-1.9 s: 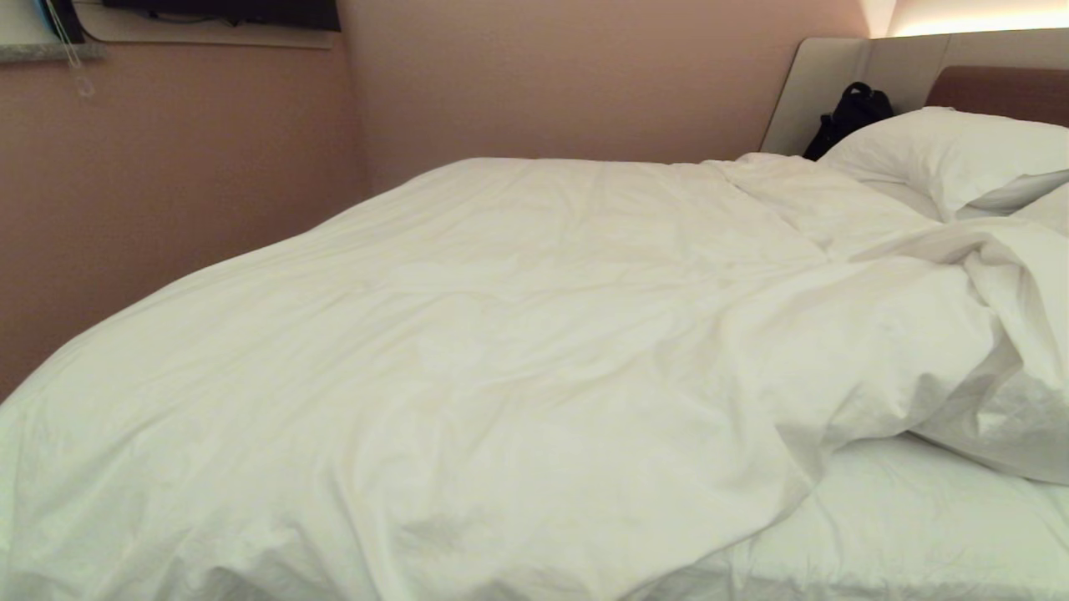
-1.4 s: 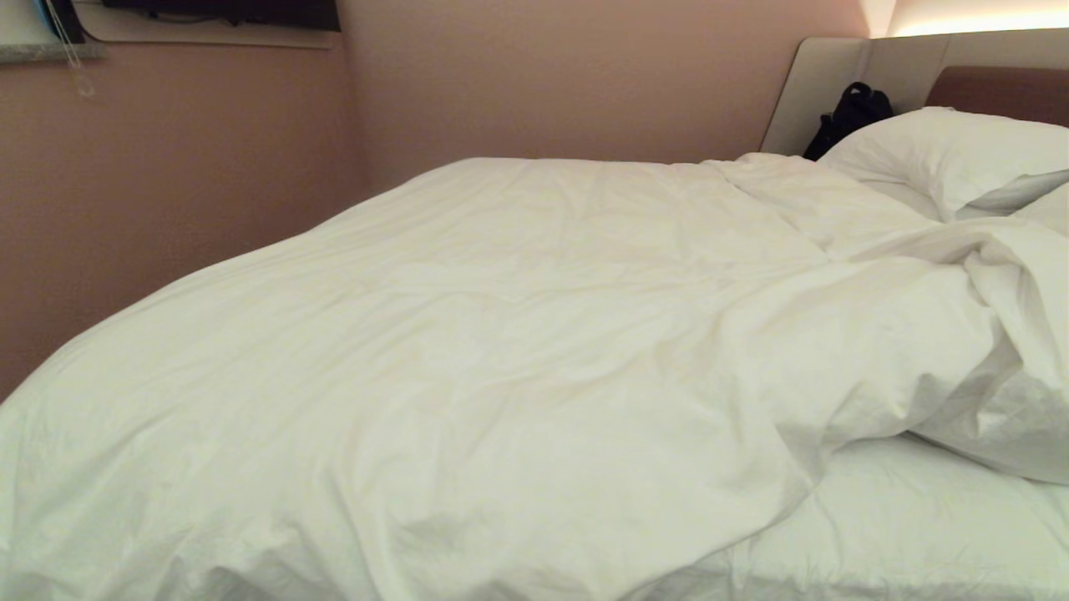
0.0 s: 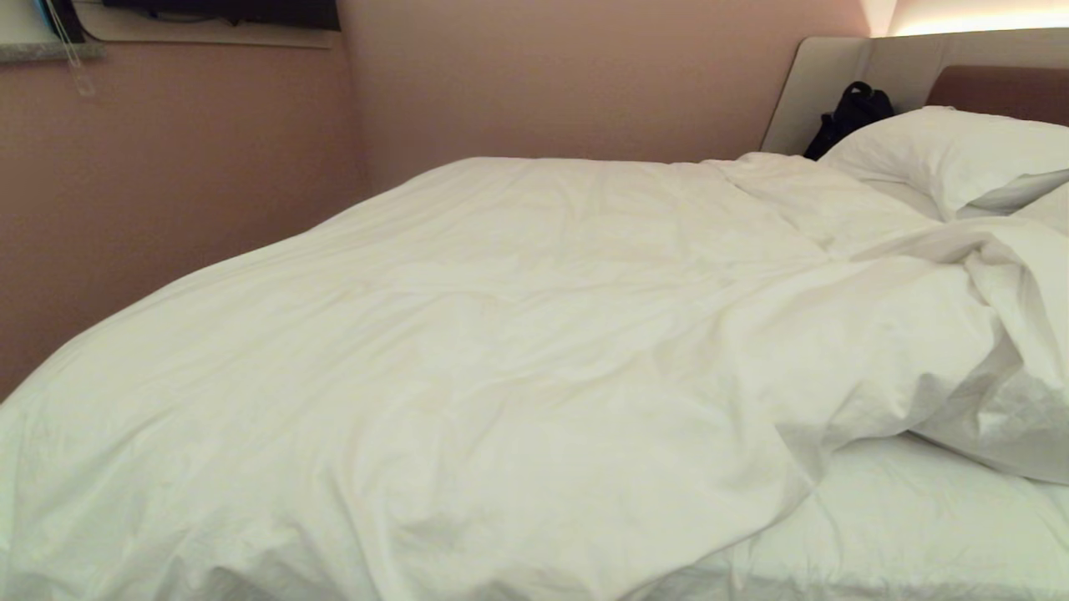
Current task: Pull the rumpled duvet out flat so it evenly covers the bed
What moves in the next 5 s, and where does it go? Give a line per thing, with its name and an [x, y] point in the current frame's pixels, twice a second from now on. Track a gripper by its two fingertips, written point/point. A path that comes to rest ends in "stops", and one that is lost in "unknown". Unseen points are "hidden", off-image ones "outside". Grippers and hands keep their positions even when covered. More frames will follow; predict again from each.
white duvet: [531, 371] [517, 367] [494, 363] [478, 360] stops

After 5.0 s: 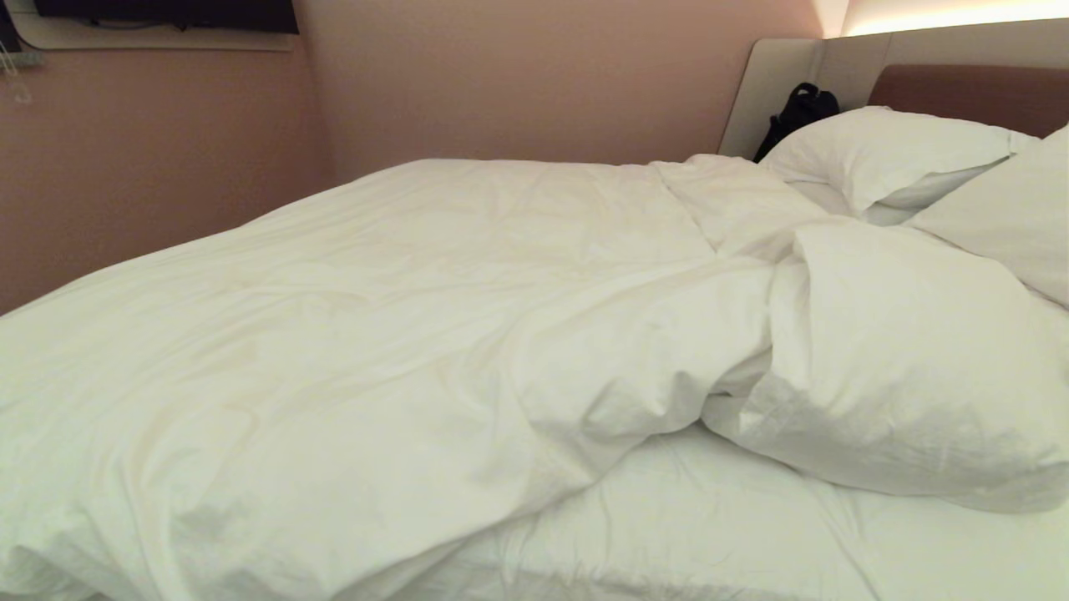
robot's right gripper: outside outside outside outside [1044, 185]/[1044, 185] [1007, 257]/[1007, 257] [1042, 314]/[1042, 314] outside outside outside outside

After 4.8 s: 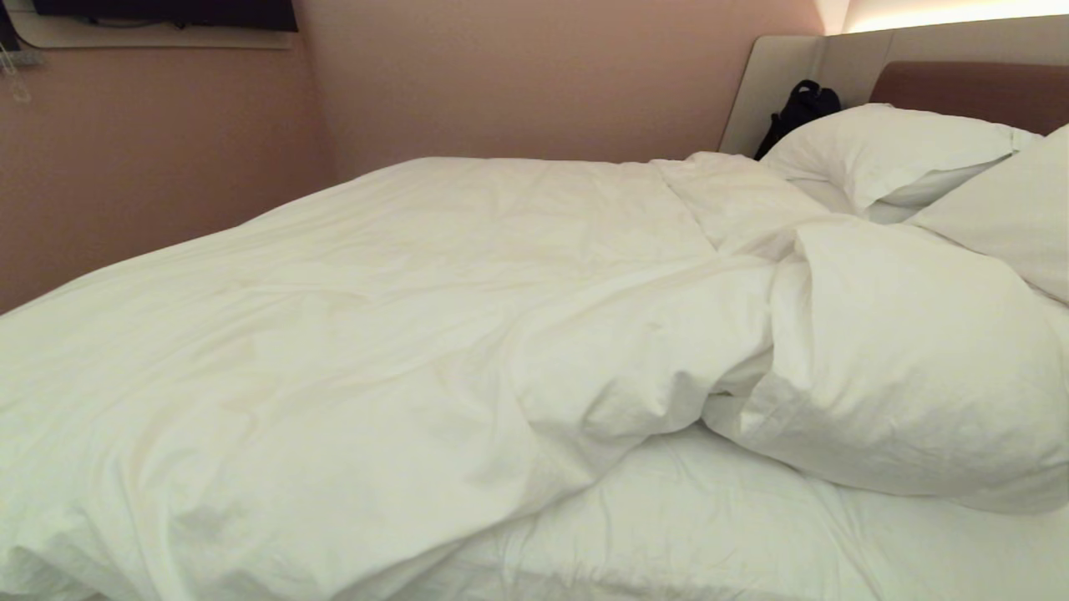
robot's right gripper: outside outside outside outside outside outside [1063, 406]/outside [1058, 403]/outside [1025, 407]/[1050, 454] [1014, 415]/[1014, 452] [1016, 407]/[991, 440]

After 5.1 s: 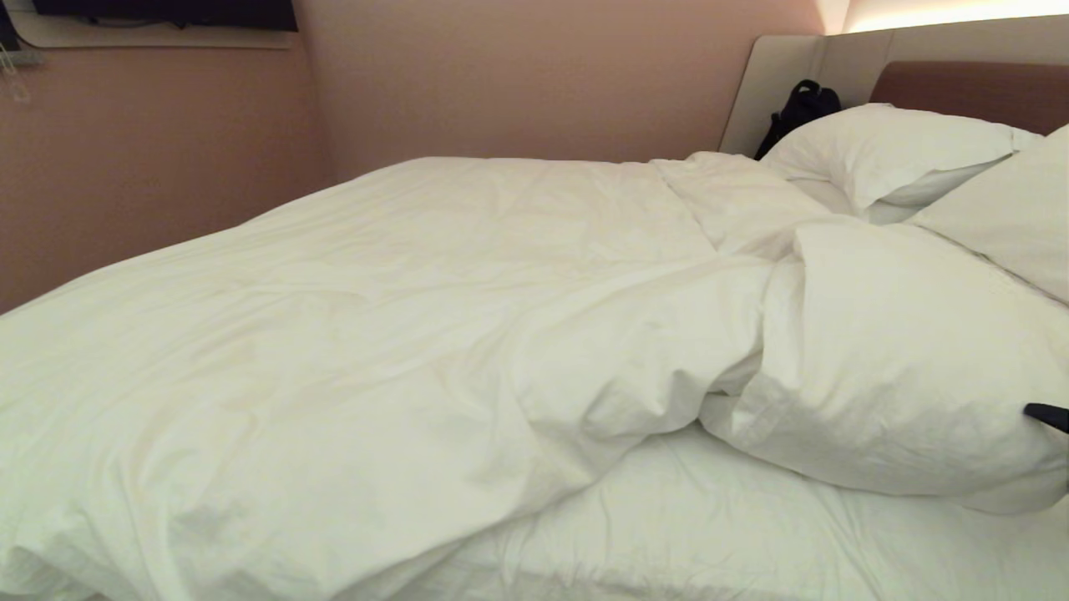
white duvet: [473, 359] [471, 359] [469, 359] [470, 359] [476, 357] [492, 355] [508, 352] [523, 352] [529, 359] [534, 370] [538, 378]
robot's right gripper: [1009, 407]/[978, 438] [972, 410]/[935, 434] [949, 412]/[914, 431] [941, 416]/[925, 425] [962, 400]/[959, 401] [1026, 338]/[1022, 341] outside outside outside outside outside

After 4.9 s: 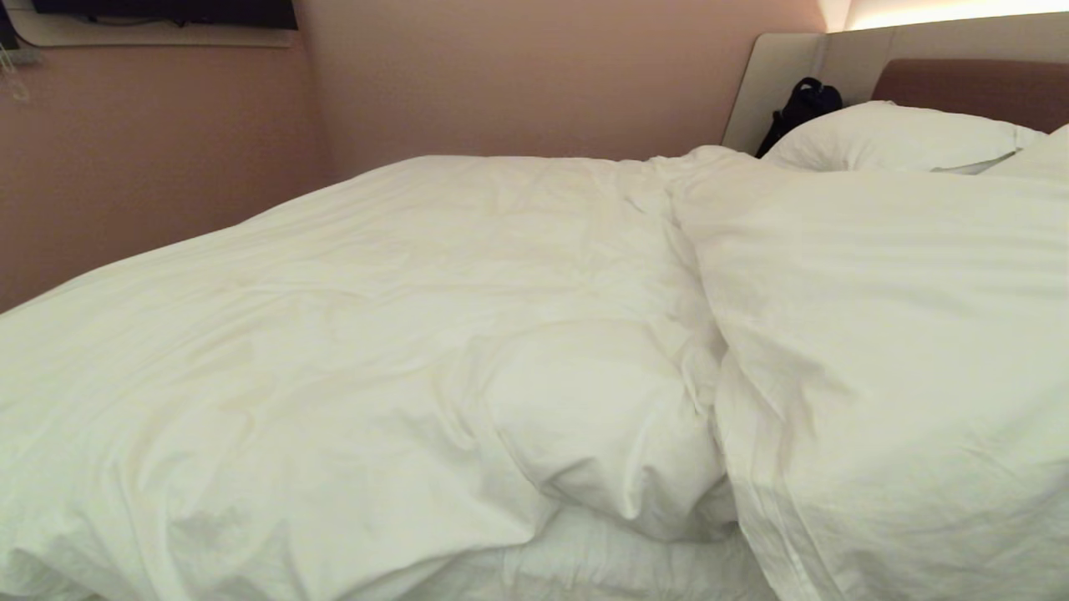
white duvet: [538, 377] [534, 382] [524, 386] [510, 391] stops
robot's right gripper: outside outside outside [1043, 422]/[1044, 426] [1048, 476]/[1051, 479] [1024, 458]/[1058, 494] [1051, 406]/outside outside outside outside outside

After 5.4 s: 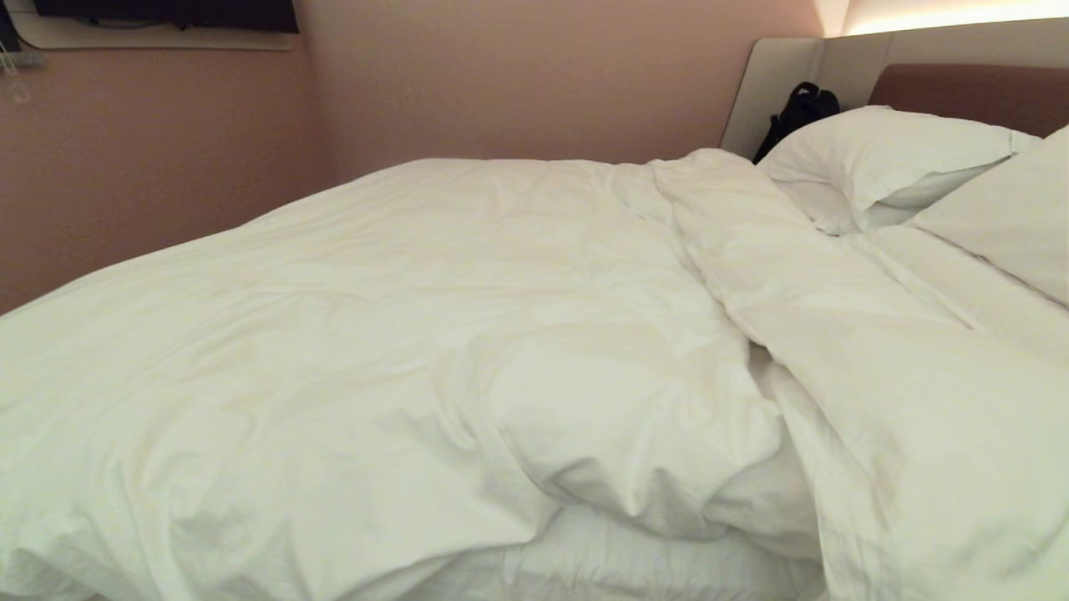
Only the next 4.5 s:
robot's right gripper: outside outside outside outside outside outside outside outside outside [1058, 496]/outside

